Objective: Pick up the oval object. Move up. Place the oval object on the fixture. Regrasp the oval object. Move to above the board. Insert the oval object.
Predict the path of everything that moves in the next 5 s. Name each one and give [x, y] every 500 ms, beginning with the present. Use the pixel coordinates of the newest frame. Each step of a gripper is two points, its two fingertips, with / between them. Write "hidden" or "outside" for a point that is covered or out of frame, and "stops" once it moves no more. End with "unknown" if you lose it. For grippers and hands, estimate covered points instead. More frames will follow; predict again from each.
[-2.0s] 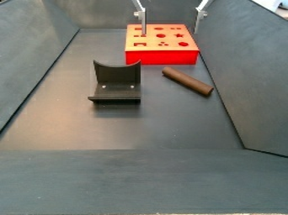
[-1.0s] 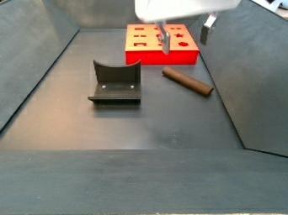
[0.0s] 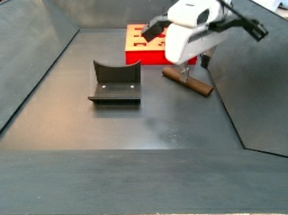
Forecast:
brown oval peg: [188, 81] [188, 81] [188, 81] [188, 81] [188, 80] [186, 76] [189, 62] [193, 46] [199, 21] [189, 19] [170, 22]
gripper: [184, 80]/[202, 68] [179, 88]/[197, 77] [182, 86]/[194, 79] [183, 85]/[191, 80] [184, 83]/[192, 78] [182, 80]/[191, 75] [185, 66]/[194, 61] [188, 49]/[197, 45] [193, 26]/[203, 22] [181, 22]/[194, 21] [161, 23]/[177, 24]

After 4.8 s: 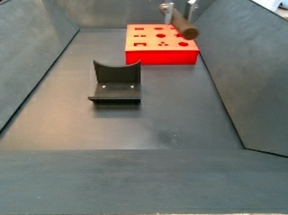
brown oval peg: [178, 21] [158, 23] [140, 23] [128, 21] [117, 20] [118, 30] [119, 51] [117, 68] stops
gripper: [168, 23]/[184, 23] [149, 24]/[166, 26] [131, 24]/[149, 26] [119, 21]/[136, 23] [109, 20]/[126, 21] [108, 23]/[125, 23] [110, 48]/[125, 47] [109, 72]/[123, 71] [100, 72]/[132, 72] [95, 50]/[130, 51] [96, 34]/[133, 34]

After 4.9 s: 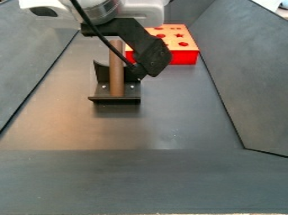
gripper: [92, 33]/[130, 33] [111, 35]/[148, 35] [131, 35]/[168, 35] [146, 44]/[177, 49] [149, 45]/[175, 51] [151, 48]/[172, 52] [153, 51]/[167, 50] [157, 53]/[163, 44] [162, 56]/[162, 43] [162, 56]/[163, 42] [156, 55]/[159, 41]

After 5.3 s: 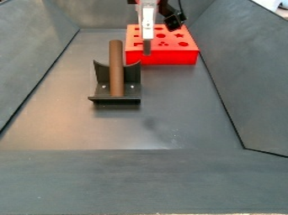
brown oval peg: [117, 68] [117, 68] [116, 67] [113, 60] [108, 47] [100, 21] [93, 6] [88, 2] hidden hidden hidden
gripper: [147, 54]/[149, 41] [135, 55]/[134, 42] [126, 55]/[122, 42] [119, 52]/[117, 46] [115, 33]/[112, 25] [110, 4]/outside outside outside outside outside outside

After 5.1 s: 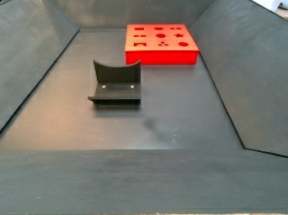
brown oval peg: hidden hidden hidden hidden hidden [165, 4] [164, 3] [162, 2] [154, 6] [155, 8] [156, 11]

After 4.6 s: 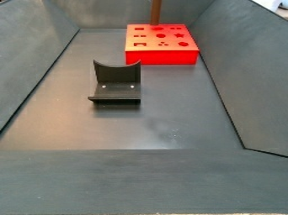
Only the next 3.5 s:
brown oval peg: [156, 9] [157, 11] [157, 14] [158, 16] stops
red board with shaped holes: [162, 44] [161, 45] [160, 45] [159, 46] [159, 46] [157, 46] [154, 46] [153, 46]
gripper: outside outside outside [160, 8]/[158, 11] [161, 8]/[159, 11] [162, 8]/[159, 12] [161, 8]/[158, 11] [160, 8]/[156, 11]

